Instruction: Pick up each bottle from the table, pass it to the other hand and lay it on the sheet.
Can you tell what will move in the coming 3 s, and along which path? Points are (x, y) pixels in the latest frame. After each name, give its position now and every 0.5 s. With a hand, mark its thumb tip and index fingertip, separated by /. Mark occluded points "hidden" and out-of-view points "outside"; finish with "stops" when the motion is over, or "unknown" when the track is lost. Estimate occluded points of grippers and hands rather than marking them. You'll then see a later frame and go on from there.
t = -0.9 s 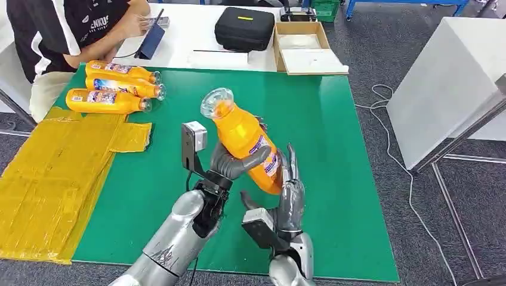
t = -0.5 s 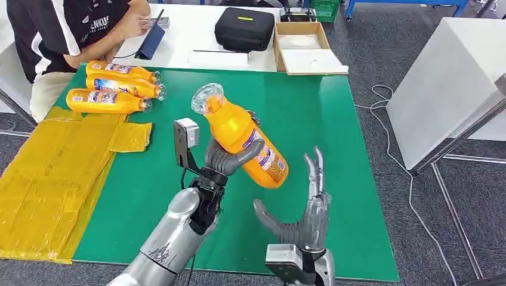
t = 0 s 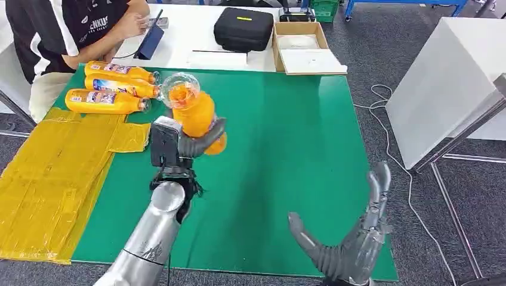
orange juice bottle: (196, 118) (129, 146) (85, 171) (82, 175) (82, 176) (87, 170) (91, 165)
left robot hand: (223, 122)/(207, 110) (142, 155)/(132, 125) (108, 175)/(104, 152) (104, 179)/(100, 156) (107, 178)/(103, 151) (119, 168)/(115, 135) (131, 159)/(126, 118)
right robot hand: (293, 216)/(372, 174) (342, 223)/(429, 183) (384, 231)/(475, 202) (378, 231)/(461, 199) (371, 229)/(447, 194) (360, 224)/(432, 186) (349, 219)/(417, 179)

